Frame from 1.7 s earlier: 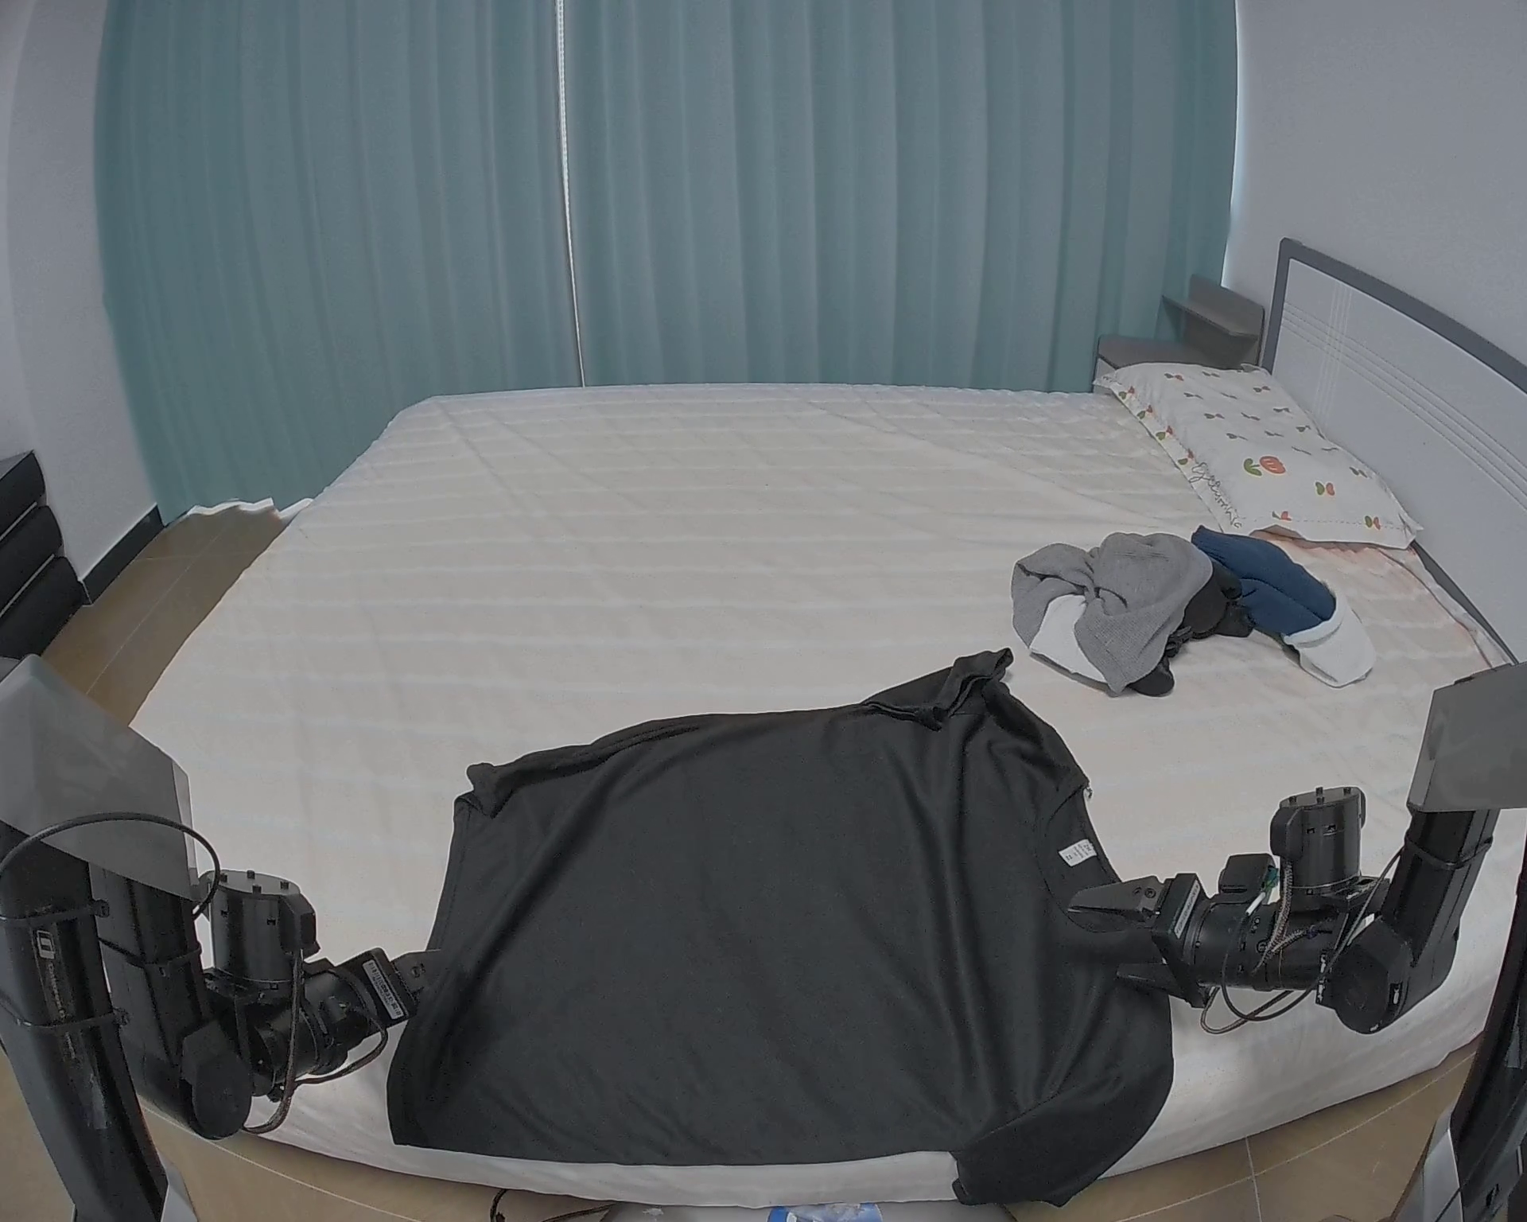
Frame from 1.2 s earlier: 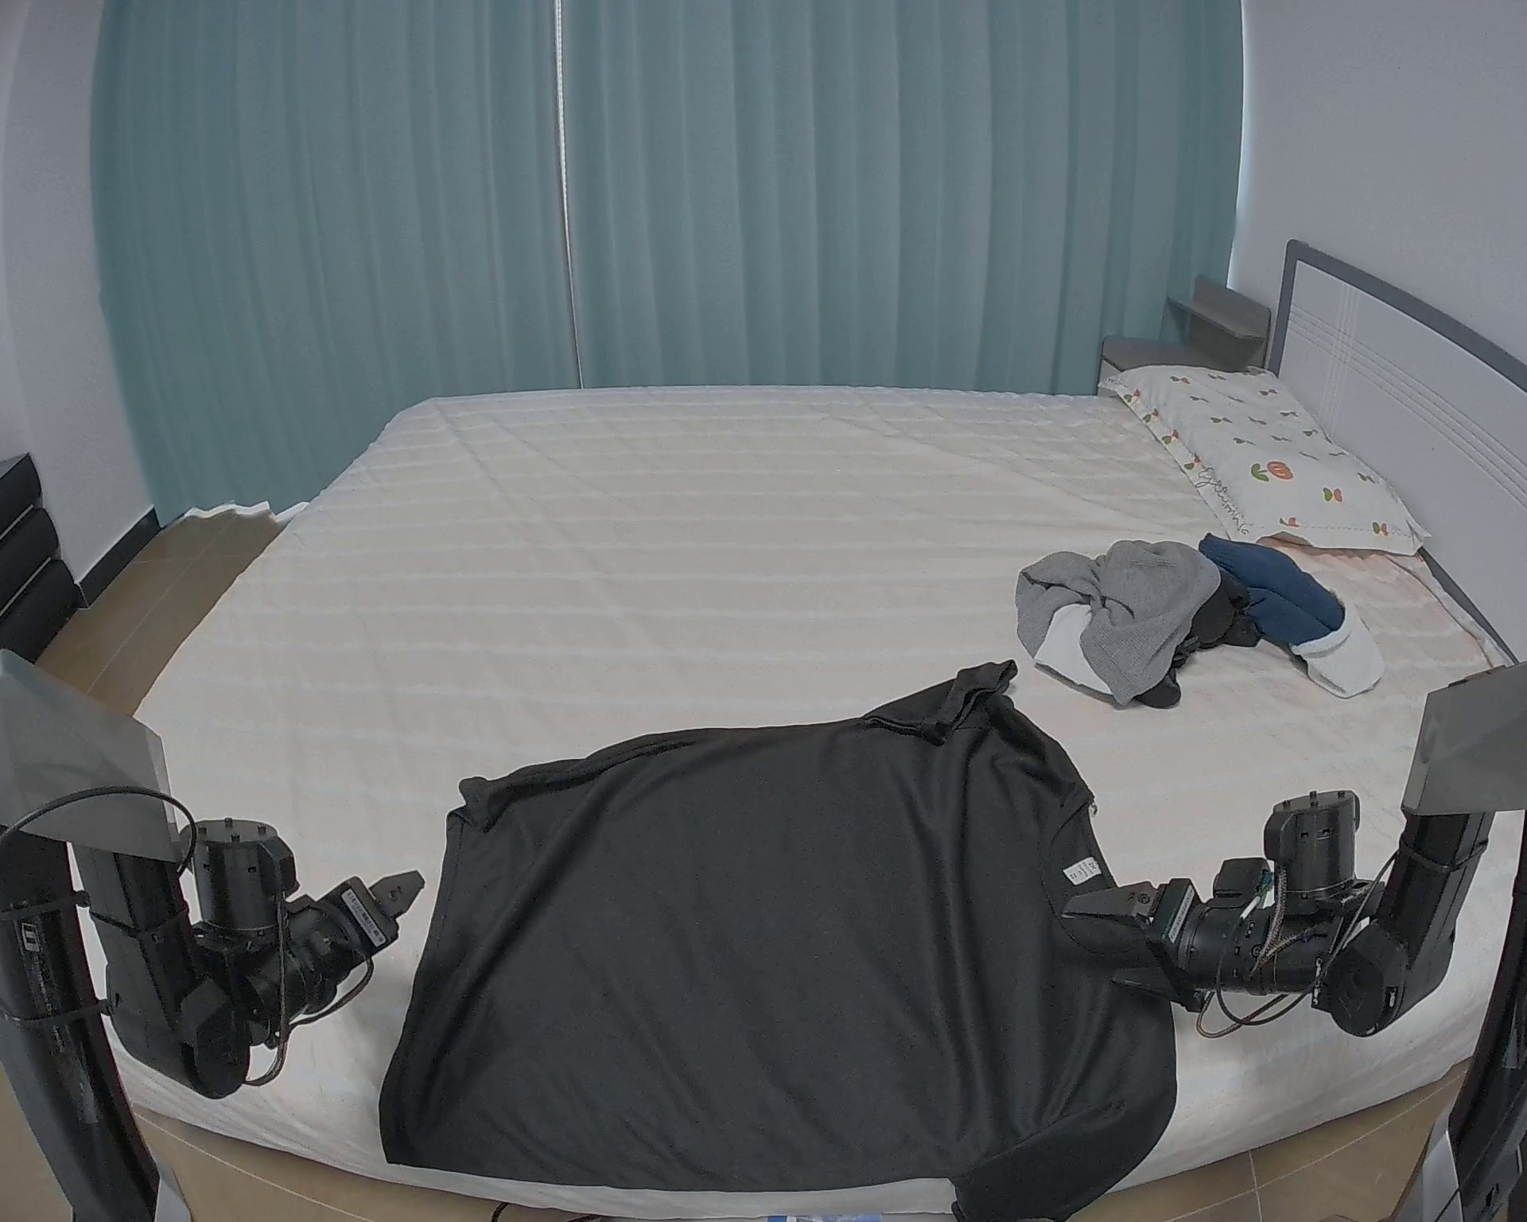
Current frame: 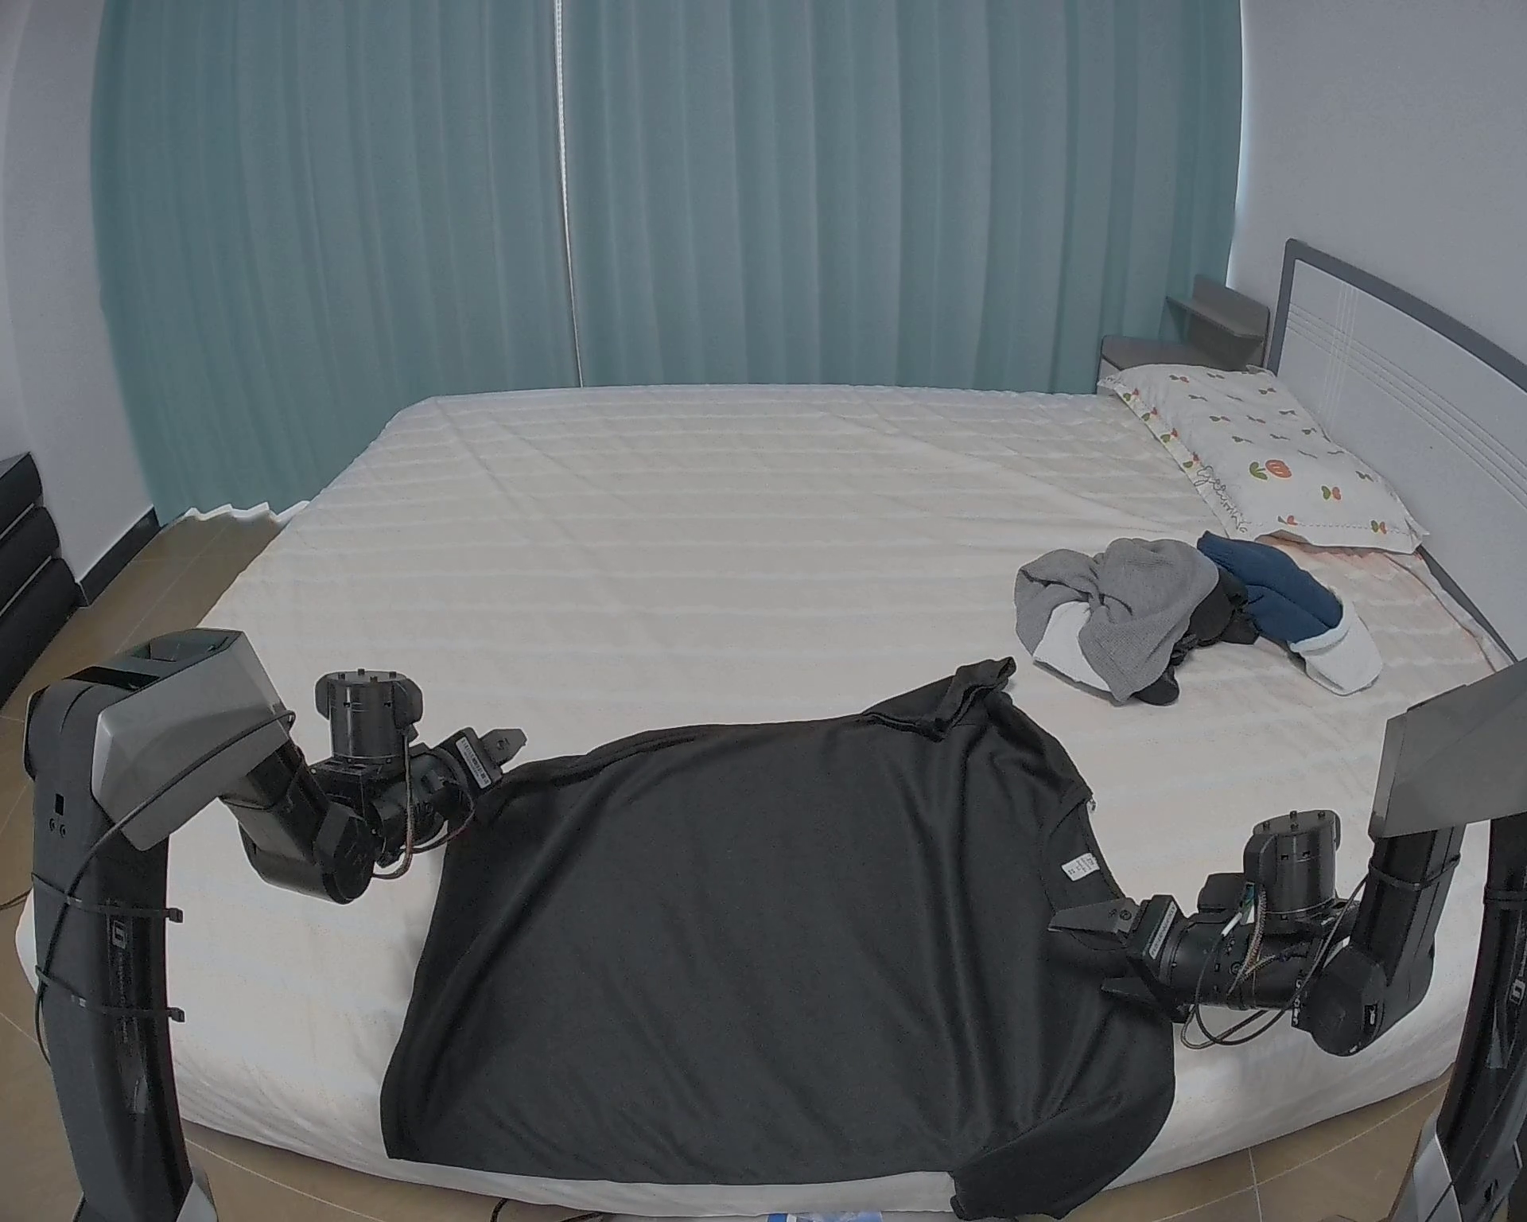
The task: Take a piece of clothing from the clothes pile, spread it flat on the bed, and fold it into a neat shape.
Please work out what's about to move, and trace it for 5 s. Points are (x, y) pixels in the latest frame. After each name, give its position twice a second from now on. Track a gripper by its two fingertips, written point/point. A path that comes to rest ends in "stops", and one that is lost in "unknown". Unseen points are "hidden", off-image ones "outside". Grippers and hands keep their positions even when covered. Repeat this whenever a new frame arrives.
robot's left gripper: (442, 786)/(517, 739) (451, 782)/(524, 736) (458, 792)/(528, 748) (477, 740)/(482, 736) (456, 715)/(460, 711) (452, 721)/(456, 717) (432, 712)/(436, 708) (421, 730)/(438, 714) (396, 758)/(442, 690) (389, 765)/(434, 694) (389, 777)/(434, 705)
robot's right gripper: (1058, 911)/(1107, 972) (1058, 913)/(1107, 974) (1058, 912)/(1107, 973) (1058, 912)/(1107, 973) (1058, 912)/(1107, 973) (1057, 912)/(1107, 974) (1058, 912)/(1107, 973) (1058, 912)/(1107, 973) (1055, 833)/(1106, 895) (987, 691)/(1060, 743) (967, 680)/(1051, 703)

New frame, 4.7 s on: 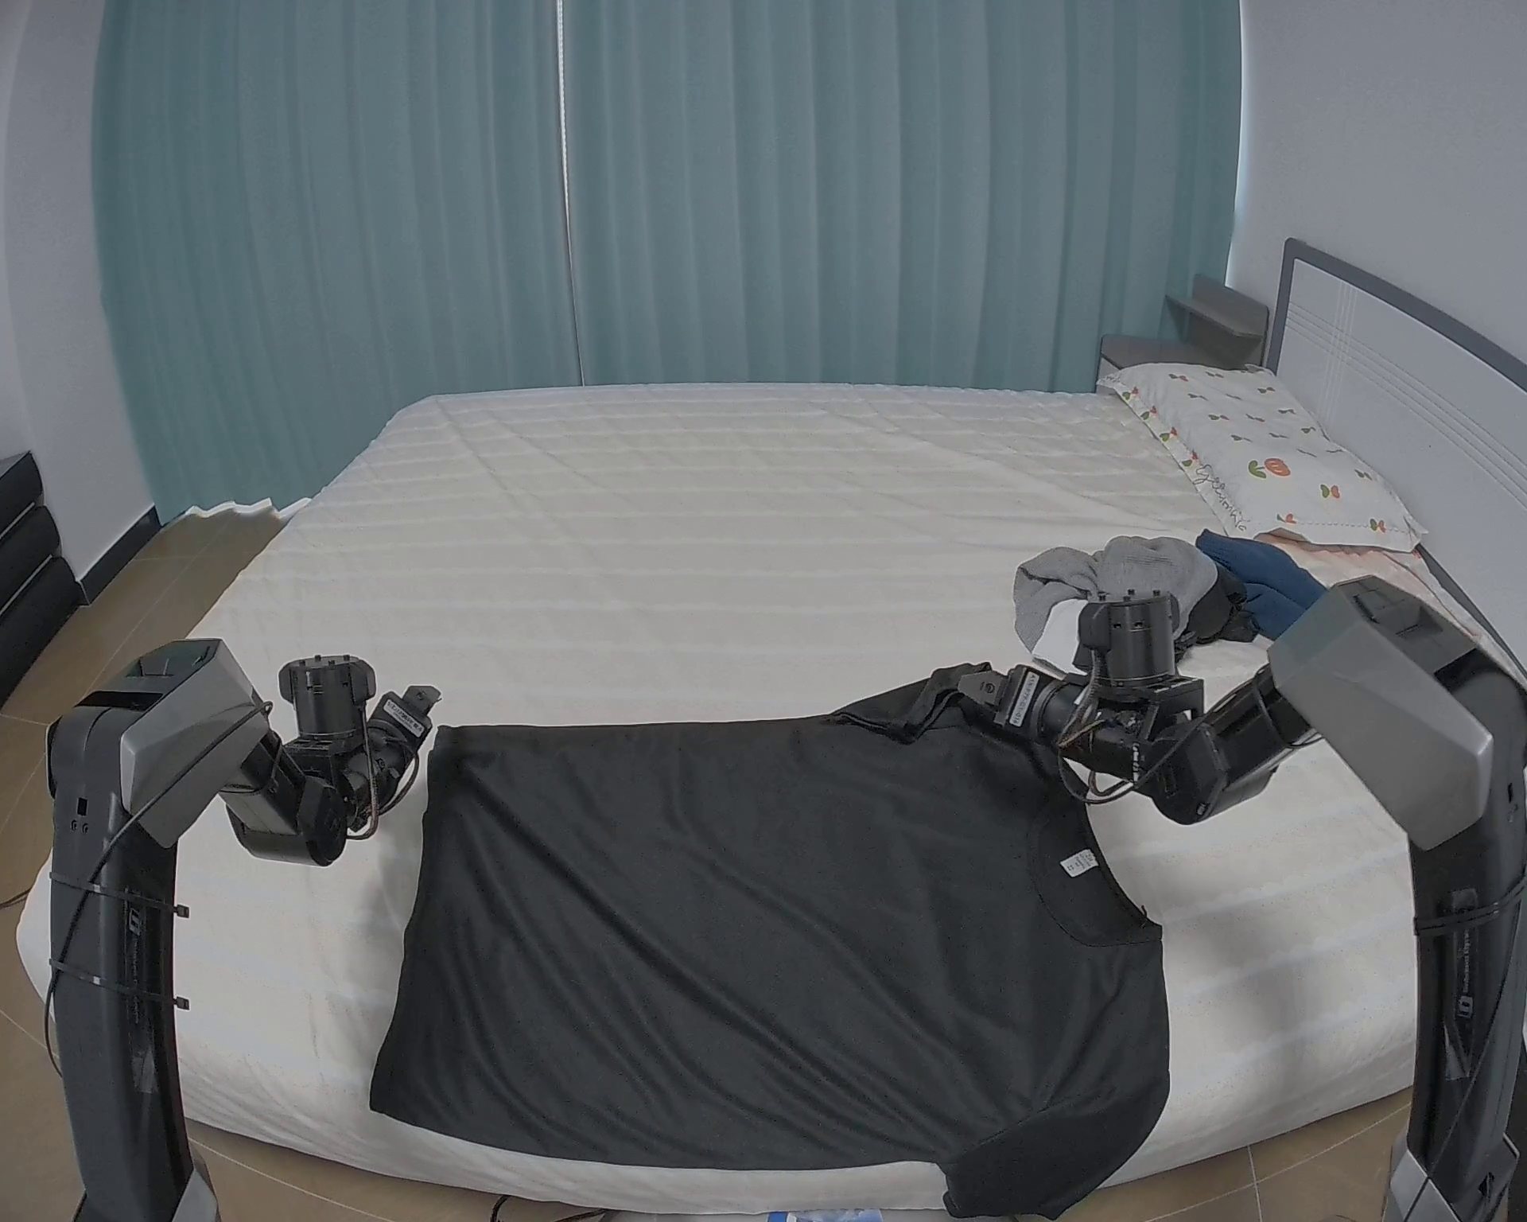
robot's right gripper: (969, 674)/(1052, 710) (973, 688)/(1053, 709) (1027, 681)/(1031, 682) (1034, 671)/(1054, 680) (1017, 669)/(1088, 701) (1054, 723)/(1121, 763) (1049, 737)/(1114, 776) (1086, 747)/(1090, 750) (1088, 741)/(1092, 743) (1048, 738)/(1113, 779) (1088, 756)/(1092, 758)

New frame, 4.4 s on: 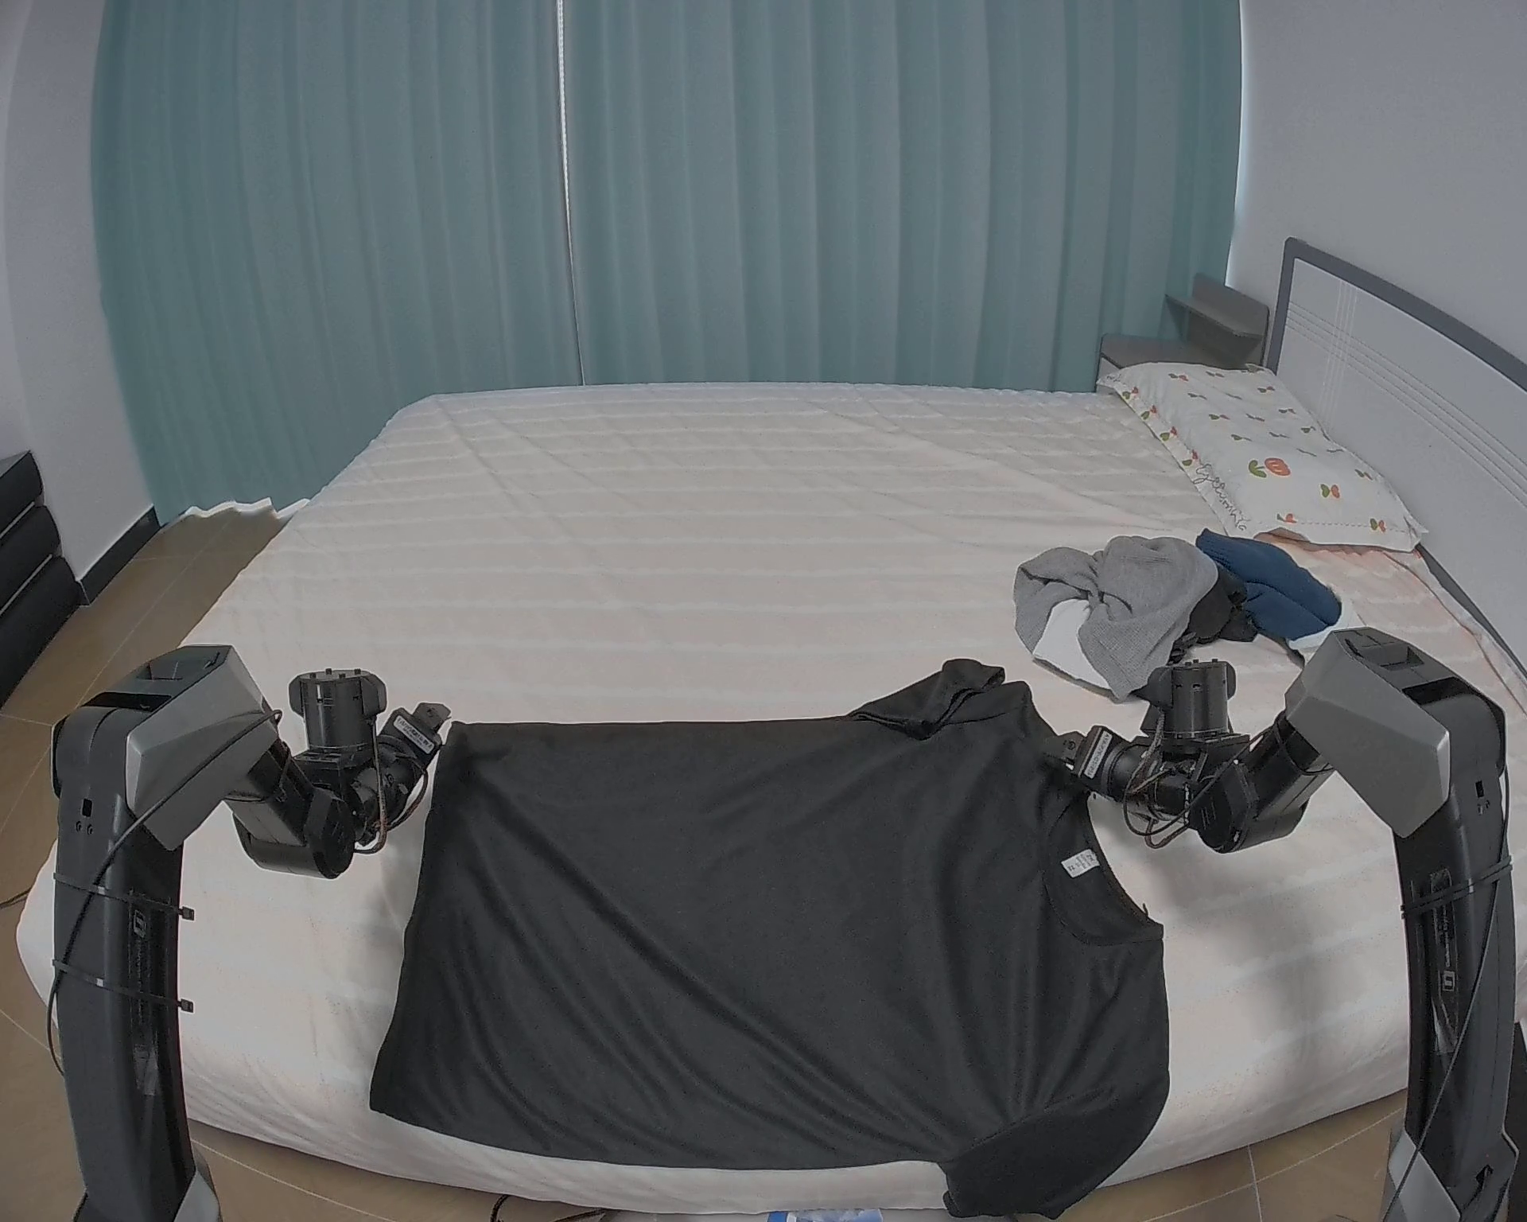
black T-shirt: (783, 938) (783, 938) (783, 938) (783, 938) (782, 914) (780, 869) (778, 847) stops
robot's left gripper: (397, 786)/(443, 715) (397, 786)/(443, 715) (397, 786)/(443, 715) (388, 775)/(435, 701) (390, 872)/(442, 796) (386, 969)/(451, 914) (393, 992)/(464, 947) (422, 988)/(431, 984) (402, 1011)/(406, 1009) (387, 1022)/(391, 1020) (386, 1027)/(392, 1025)
robot's right gripper: (1050, 738)/(1113, 777) (1084, 761)/(1087, 763) (1096, 744)/(1099, 746) (1082, 751)/(1148, 799) (1108, 826)/(1169, 883) (1117, 853)/(1167, 919) (1111, 871)/(1160, 936) (1110, 877)/(1160, 941) stops

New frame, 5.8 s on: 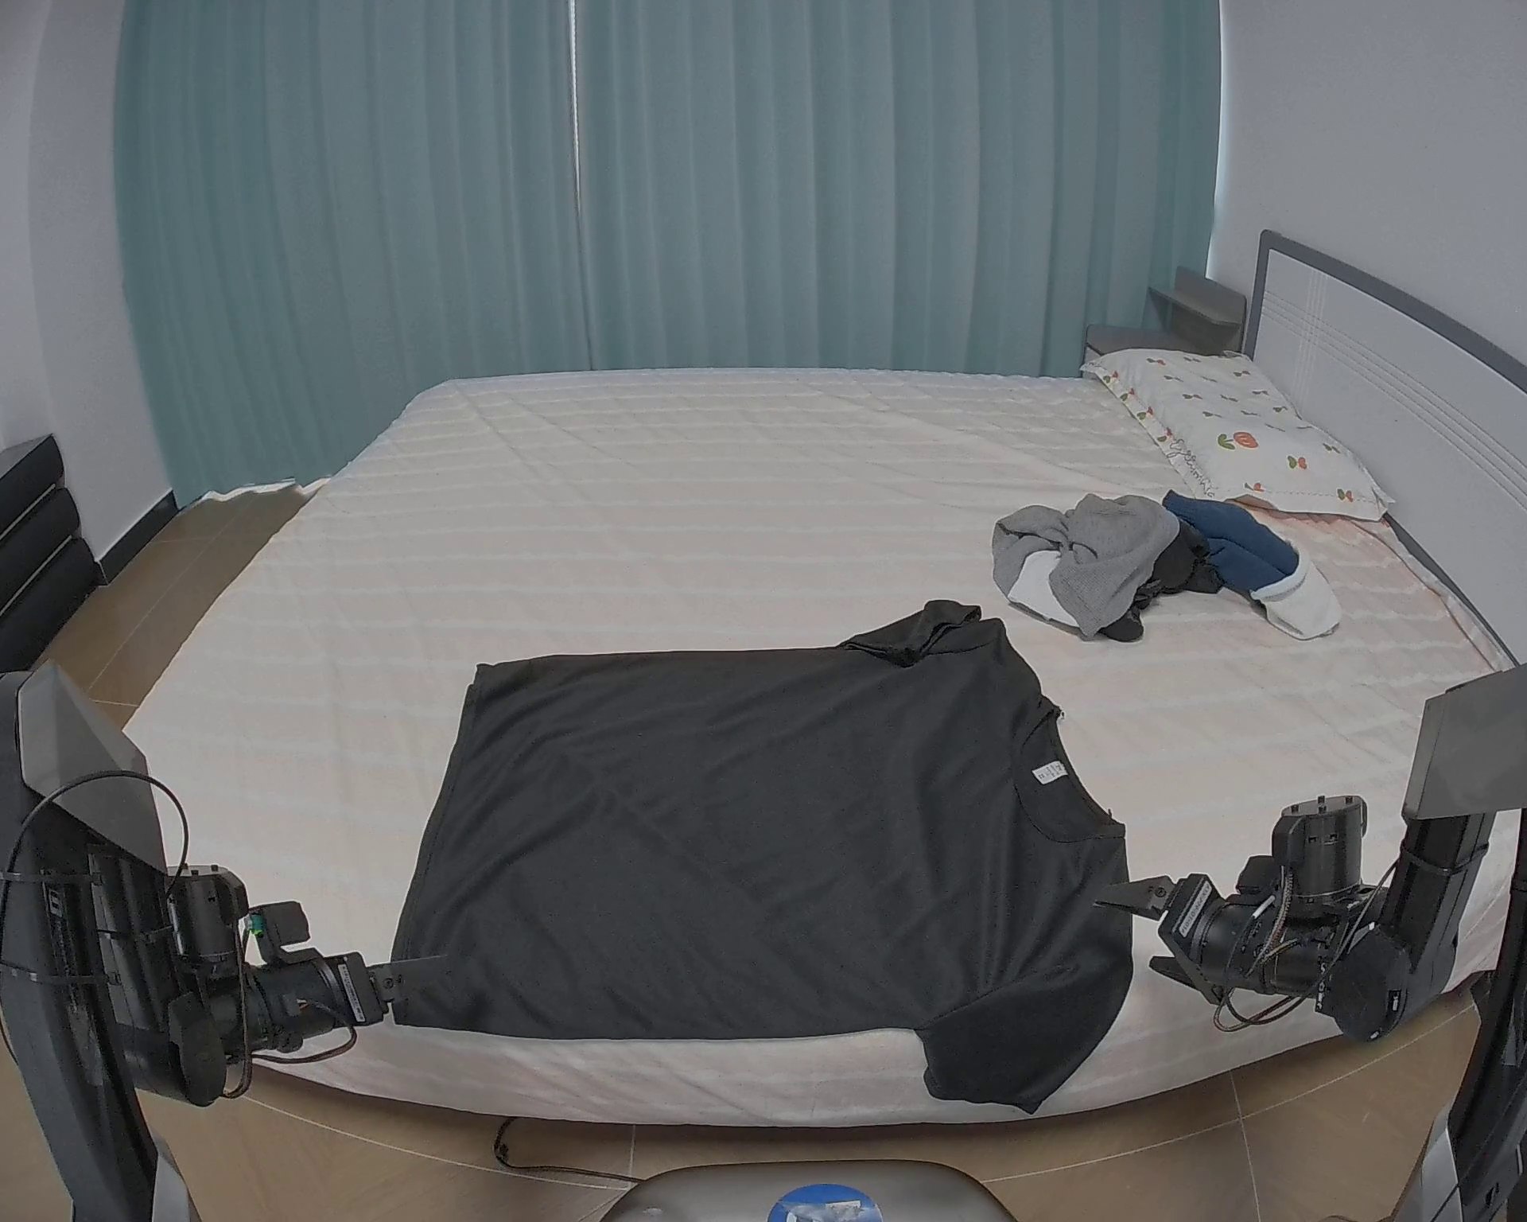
robot's left gripper: (375, 972)/(444, 962) (376, 948)/(431, 924) (346, 892)/(388, 861) (359, 966)/(421, 970) (380, 990)/(453, 999) (397, 1000)/(474, 1013) (414, 1011)/(453, 1016) (419, 1020)/(424, 1020) (410, 990)/(414, 989) (403, 980)/(407, 979) (398, 977)/(402, 976)
robot's right gripper: (1104, 887)/(1155, 950) (1100, 891)/(1151, 954) (1094, 896)/(1147, 959) (1093, 899)/(1146, 961) (1093, 899)/(1145, 961) (1093, 898)/(1145, 960) (1093, 898)/(1146, 960) (1093, 901)/(1147, 962) (1092, 881)/(1151, 939) (1096, 882)/(1105, 889) (1082, 812)/(1086, 815)

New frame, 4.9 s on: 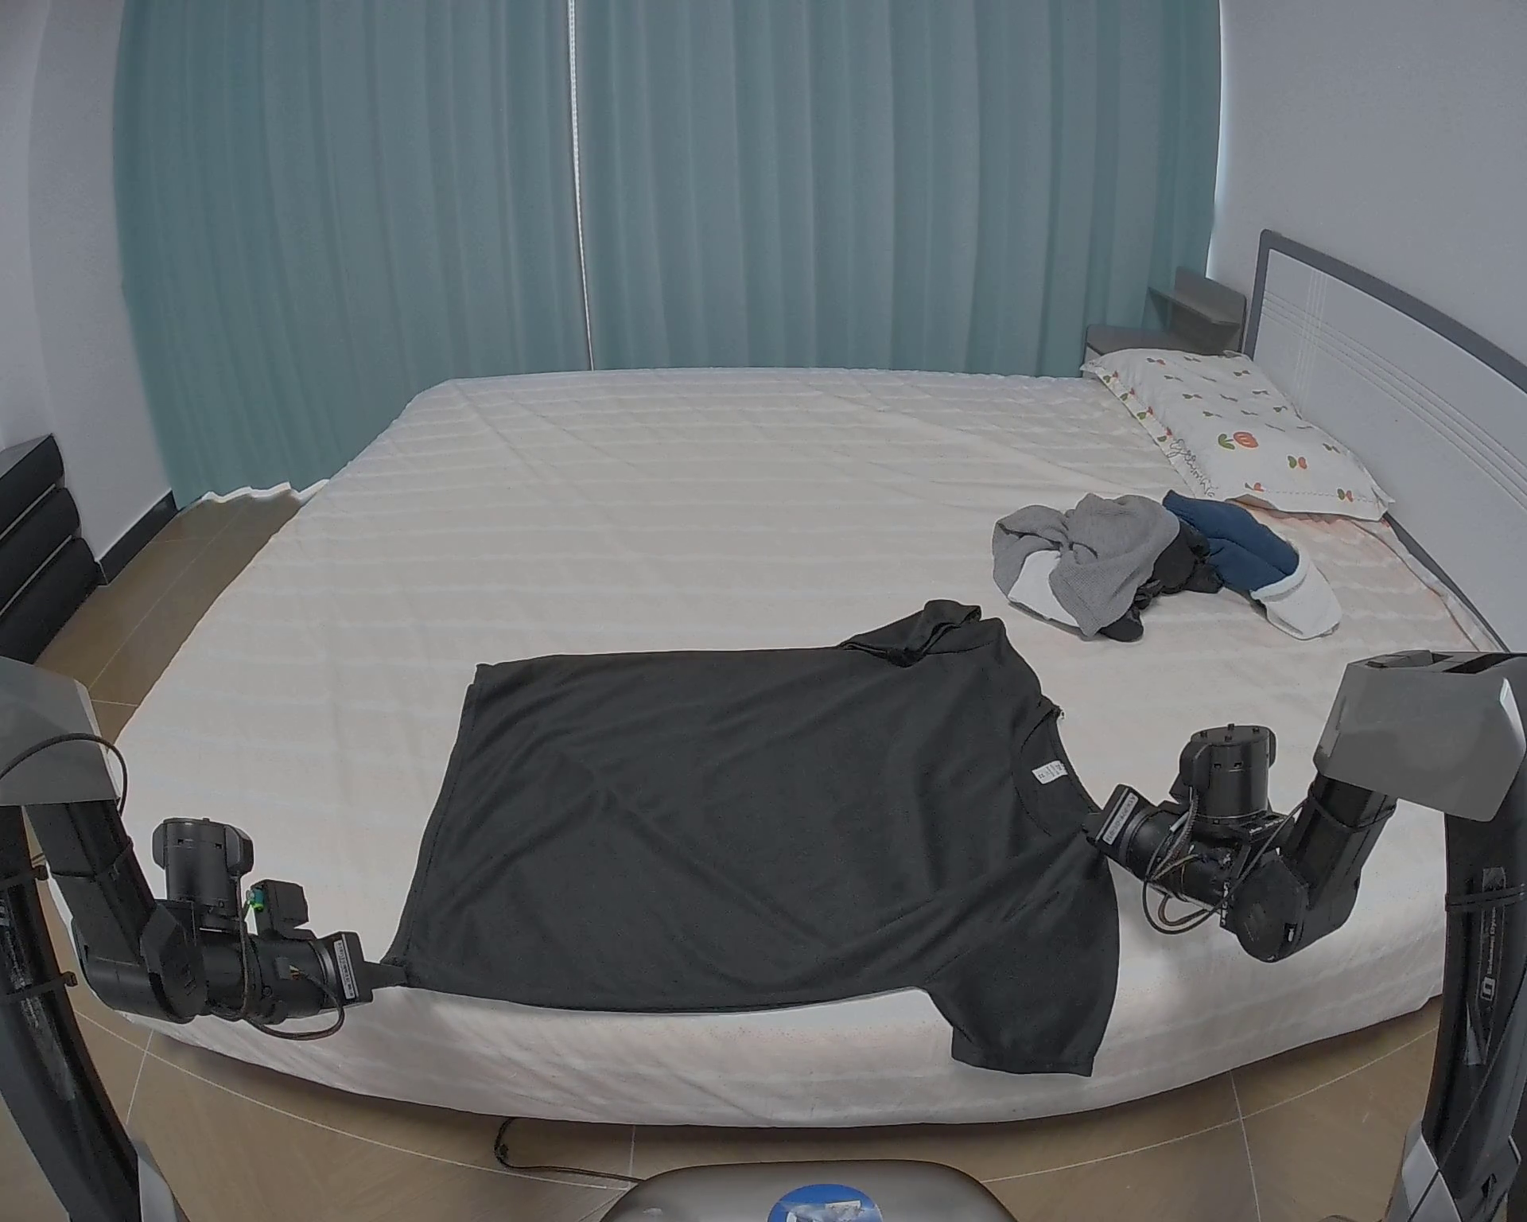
black T-shirt: (771, 833) (771, 835) (771, 835) (771, 835) (771, 835) (772, 836) (774, 844) (776, 861) (779, 878) (781, 882) (782, 868)
robot's left gripper: (398, 977)/(402, 976) (399, 978)/(403, 977) (399, 979)/(403, 977) (398, 979)/(402, 978) (398, 979)/(402, 978) (395, 979)/(400, 978) (388, 987)/(392, 987) (376, 1028)/(380, 1029) (370, 1051)/(375, 1053) (363, 1074)/(368, 1076) (354, 1055)/(359, 1056)
robot's right gripper: (1091, 812)/(1095, 815) (1055, 793)/(1119, 839) (1073, 874)/(1135, 905) (1060, 923)/(1123, 941) (1050, 936)/(1110, 952) (1105, 958)/(1108, 959) (1146, 987)/(1150, 988) (1162, 995)/(1166, 996) (1173, 1029)/(1177, 1030) (1185, 1064)/(1189, 1064) (1195, 1019)/(1198, 1019)

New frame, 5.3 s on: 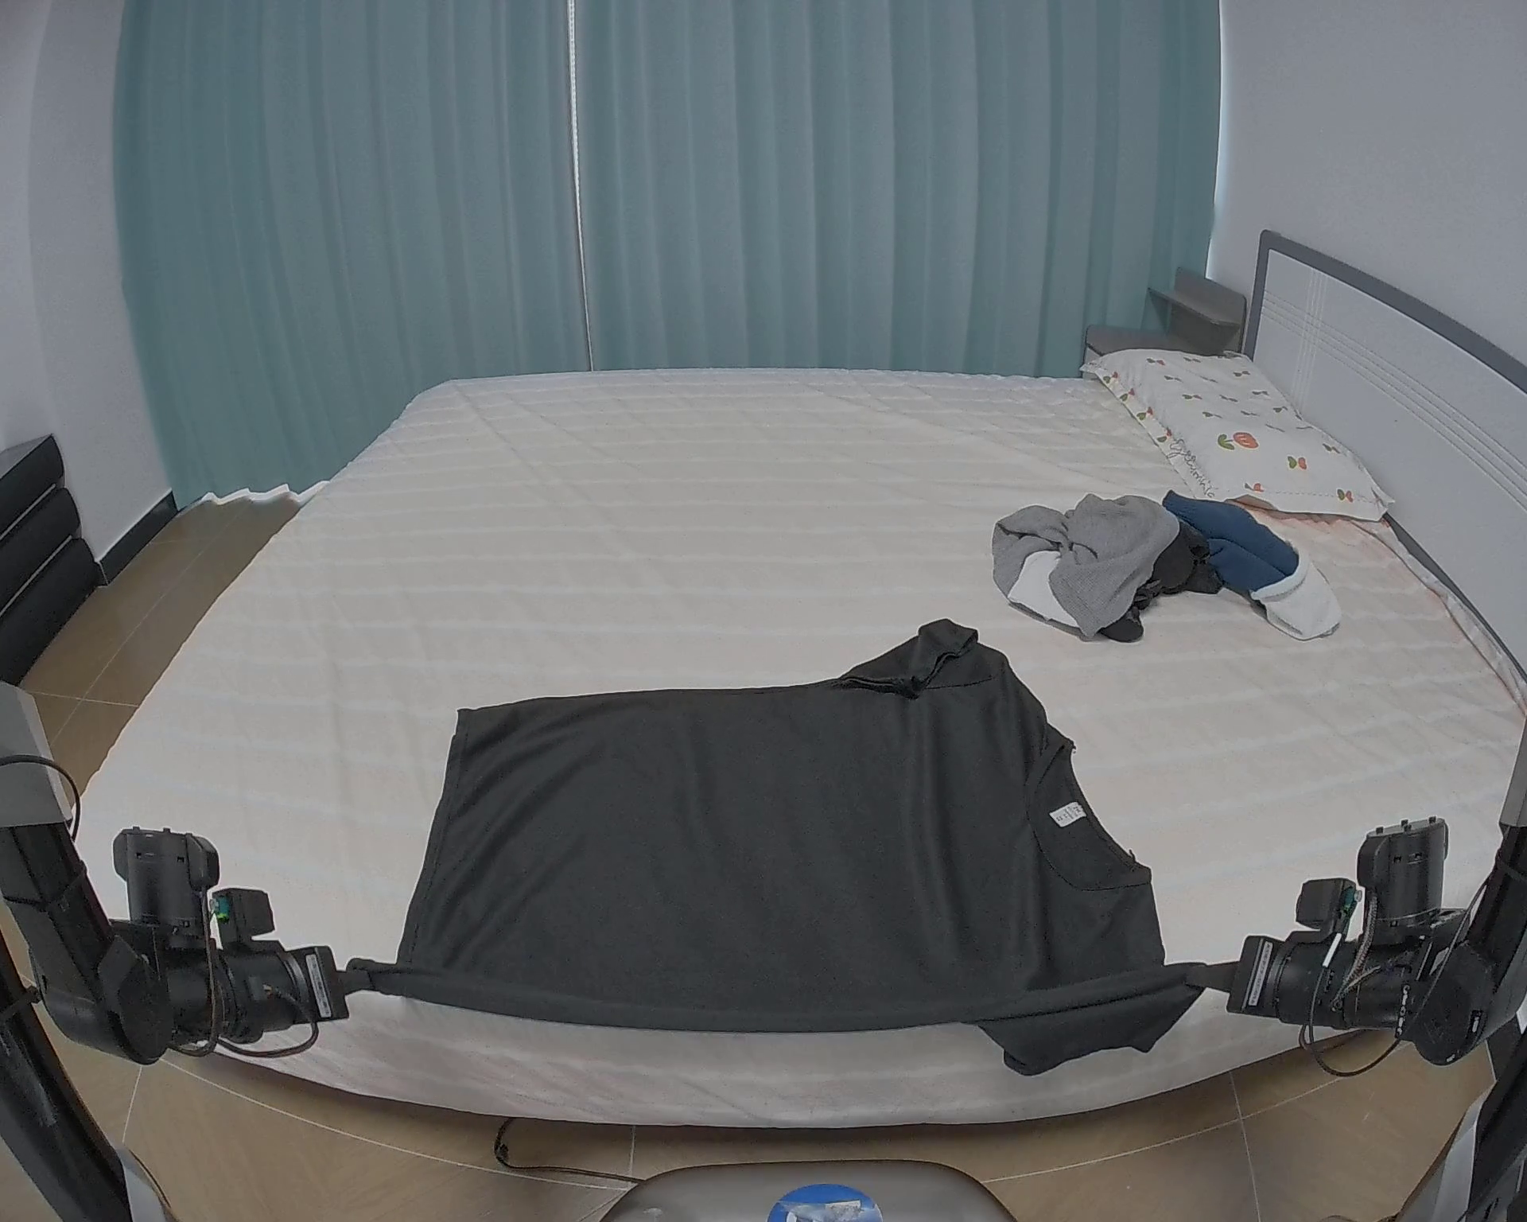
black T-shirt: (783, 859) (785, 838) (783, 828) (783, 828) (780, 826) (780, 826) (780, 826) (780, 826) (779, 806) (780, 819) (783, 864)
robot's left gripper: (359, 984)/(364, 984) (368, 882)/(372, 880) (375, 855)/(379, 852) (386, 860)/(390, 856) (400, 848)/(404, 845) (417, 853)/(420, 849) (423, 853)/(429, 848) (399, 875)/(453, 811) (375, 856)/(414, 776) stops
robot's right gripper: (1197, 964)/(1201, 965) (1192, 880)/(1196, 882) (1183, 840)/(1186, 842) (1167, 824)/(1171, 826) (1135, 811)/(1138, 813) (1123, 815)/(1126, 817) (1116, 812)/(1121, 815) (1092, 772)/(1143, 825) (1140, 748)/(1166, 826) (1142, 753)/(1167, 831) (1138, 762)/(1163, 839)

